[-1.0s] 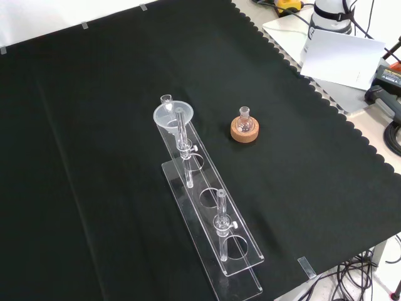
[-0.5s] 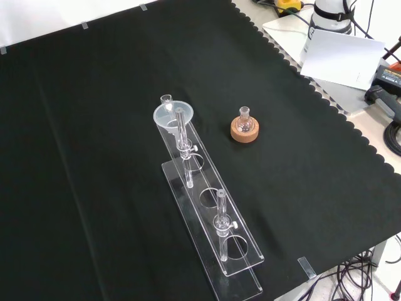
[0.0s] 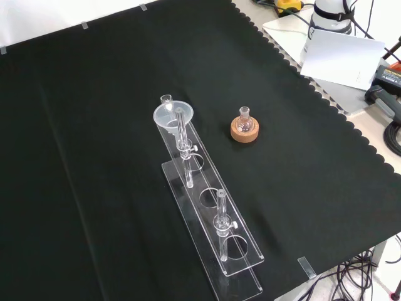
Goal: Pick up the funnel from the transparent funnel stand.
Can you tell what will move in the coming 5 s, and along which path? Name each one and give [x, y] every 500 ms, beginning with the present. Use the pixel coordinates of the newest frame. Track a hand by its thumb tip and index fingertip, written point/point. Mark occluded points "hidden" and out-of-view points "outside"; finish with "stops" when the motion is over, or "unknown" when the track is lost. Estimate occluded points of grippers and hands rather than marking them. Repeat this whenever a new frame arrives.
white five-fingered robot hand: outside outside outside outside outside [237, 57]/[160, 54] [225, 81]/[149, 82] [213, 102]/[140, 105] [216, 109]/[143, 115] [215, 118]/[143, 124] [212, 123]/[143, 128]

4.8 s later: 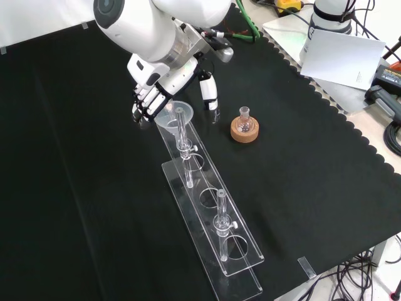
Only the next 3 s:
translucent plastic funnel: [174, 117] [174, 117] [174, 117] [174, 117] [176, 113] [176, 99] [176, 86]
white five-fingered robot hand: [214, 122]/[144, 128] [210, 125]/[142, 129] [206, 126]/[143, 130] [203, 127]/[145, 130] [202, 123]/[149, 124] [201, 111]/[149, 109] [199, 97]/[149, 93]

